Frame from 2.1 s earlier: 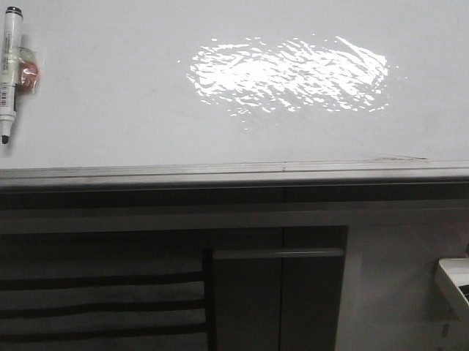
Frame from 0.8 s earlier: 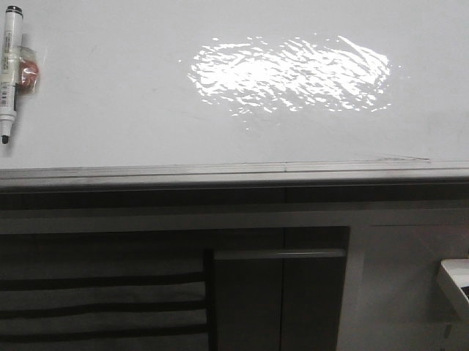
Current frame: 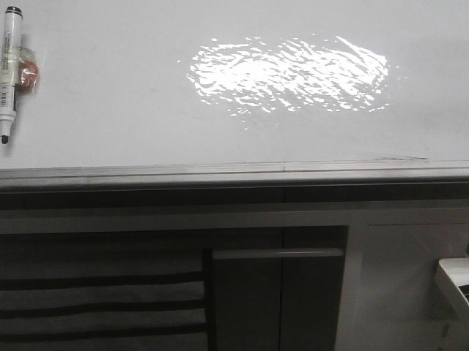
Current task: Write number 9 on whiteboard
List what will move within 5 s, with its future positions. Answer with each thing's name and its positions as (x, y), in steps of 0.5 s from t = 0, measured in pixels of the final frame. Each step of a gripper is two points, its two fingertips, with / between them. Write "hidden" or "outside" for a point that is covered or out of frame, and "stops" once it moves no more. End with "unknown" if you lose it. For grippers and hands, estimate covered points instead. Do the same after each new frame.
white marker with taped red magnet: (11, 74) (11, 74) (11, 74) (11, 74) (11, 73) (19, 71) (32, 68) (80, 65) (128, 53) (130, 38) (130, 36)
left gripper: outside outside outside outside (24, 94)/(4, 98) (32, 110)/(15, 107) (25, 108)/(12, 102) (28, 108)/(29, 90) (38, 100)/(53, 70) (44, 83)/(60, 53) (45, 82)/(61, 50)

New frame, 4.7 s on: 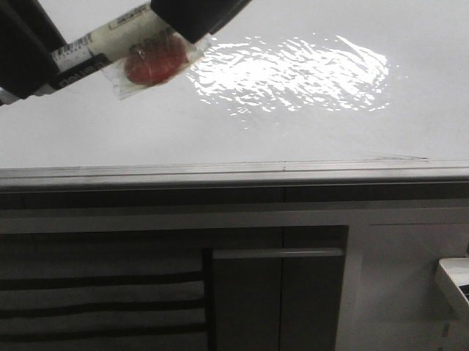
white marker with taped red magnet: (130, 38) (130, 34) (287, 15) (407, 3) (381, 17) (354, 32) (331, 44) (320, 47) (322, 49) (327, 49) (322, 48)
left gripper: (44, 83)/(60, 53) (45, 82)/(62, 48) outside outside outside outside outside outside outside (248, 71)/(247, 26) (259, 79)/(258, 42)
right gripper: (174, 26)/(199, 18) (178, 26)/(198, 15) outside outside outside outside (341, 52)/(363, 50) (335, 56)/(358, 52) (359, 57)/(369, 39) (387, 56)/(385, 24) (403, 49)/(407, 15)

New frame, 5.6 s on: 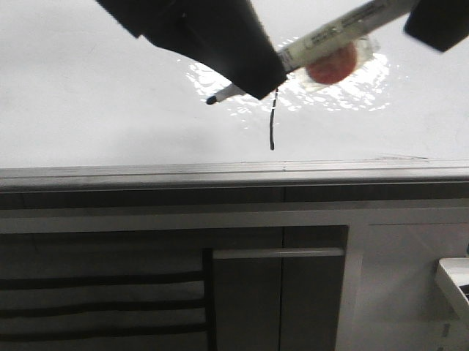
white marker with taped red magnet: (317, 46) (159, 47) (2, 48) (3, 72) (3, 88) stops
left gripper: (273, 88)/(270, 60) (138, 86)/(135, 63) (3, 84)/(0, 66) (19, 96)/(7, 62) (28, 104)/(12, 60) outside outside outside outside outside outside

